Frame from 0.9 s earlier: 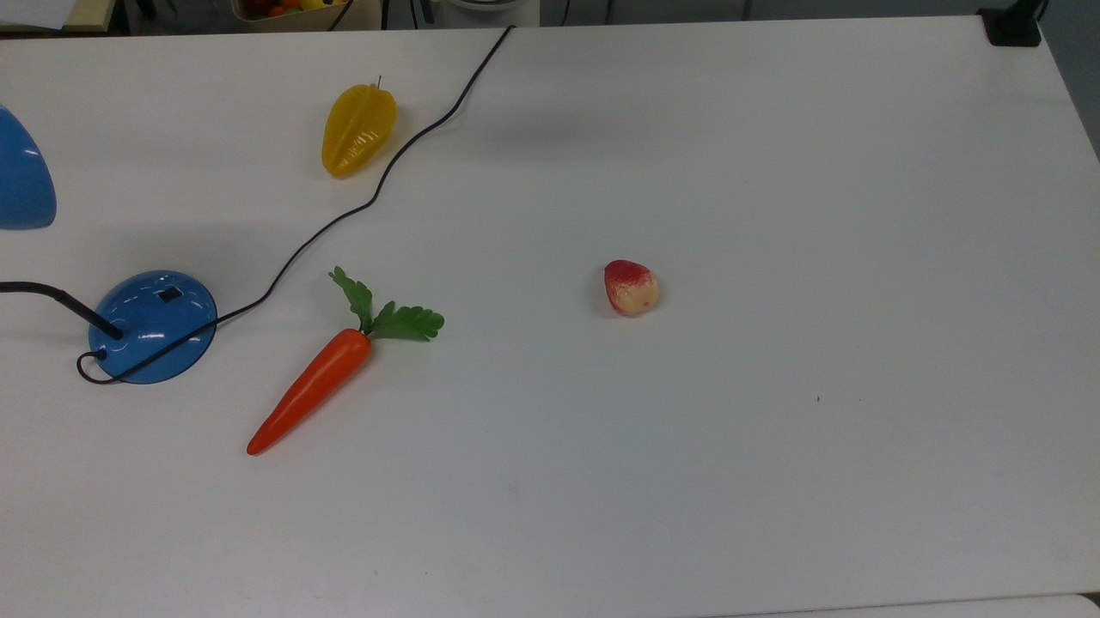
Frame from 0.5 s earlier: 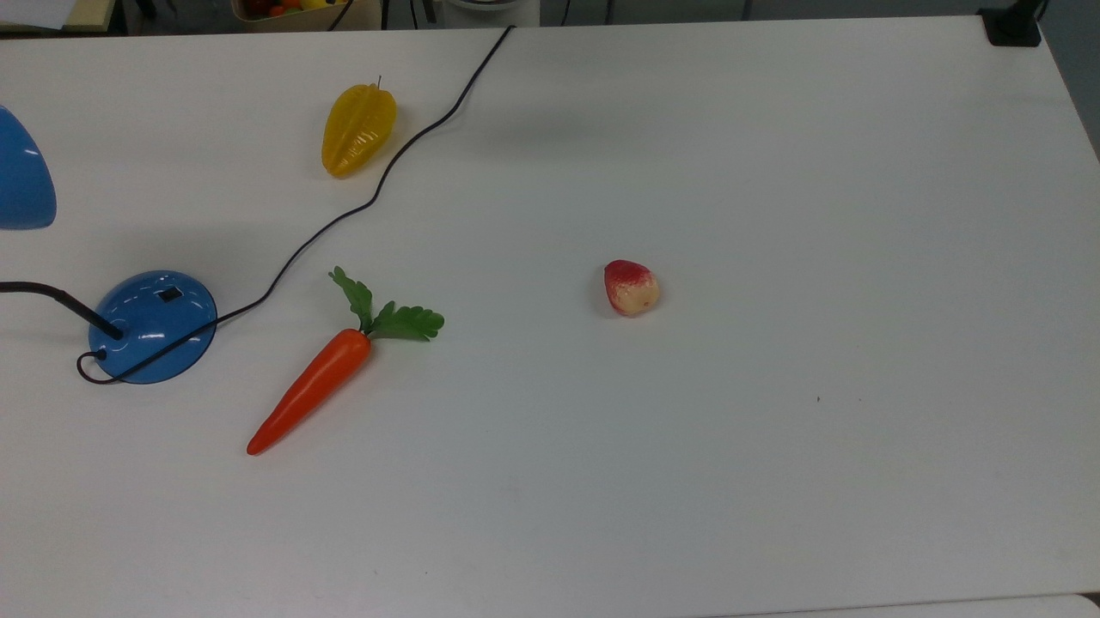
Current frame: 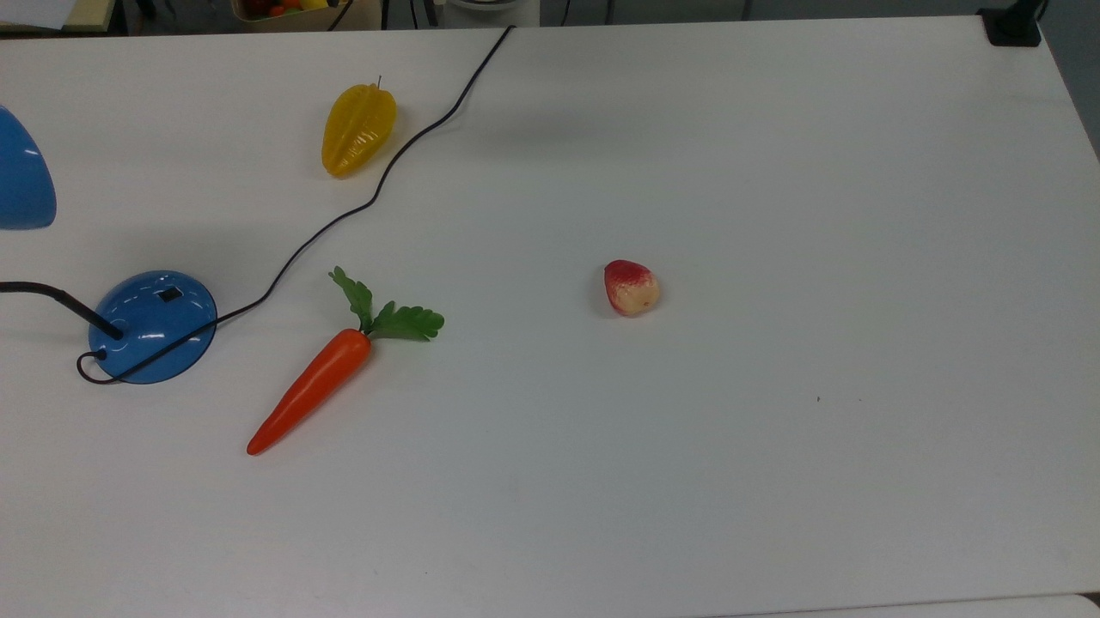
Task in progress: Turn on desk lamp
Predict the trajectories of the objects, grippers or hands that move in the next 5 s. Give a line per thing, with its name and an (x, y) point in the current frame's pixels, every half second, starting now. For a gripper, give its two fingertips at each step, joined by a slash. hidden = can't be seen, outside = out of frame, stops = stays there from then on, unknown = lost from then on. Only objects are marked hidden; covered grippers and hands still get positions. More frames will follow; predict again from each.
gripper: outside/(434, 16) (353, 6)/(424, 19) (397, 17)/(397, 17) (329, 83)/(329, 84) (232, 144)/(232, 144) (172, 205)/(173, 206) (146, 233)/(146, 233) (147, 258)/(147, 258) (144, 274)/(145, 275) (150, 283)/(150, 284) (152, 285)/(152, 285)

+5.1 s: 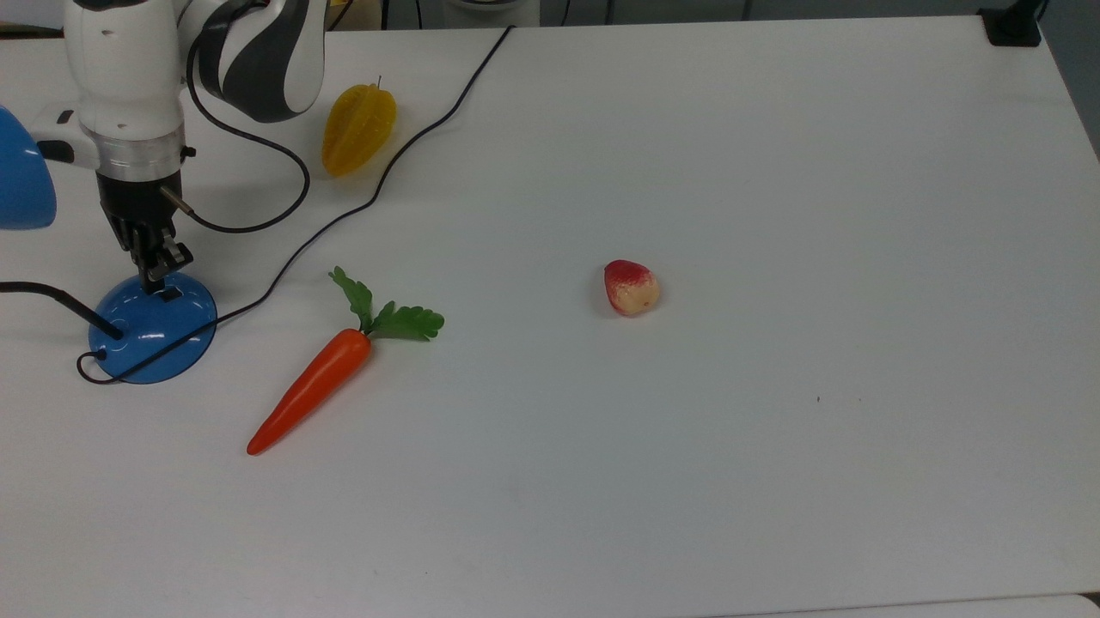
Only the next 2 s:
gripper: (154, 286)/(154, 286) (160, 289)/(160, 289) (154, 301)/(155, 302) (150, 297)/(150, 298) (254, 209)/(254, 210)

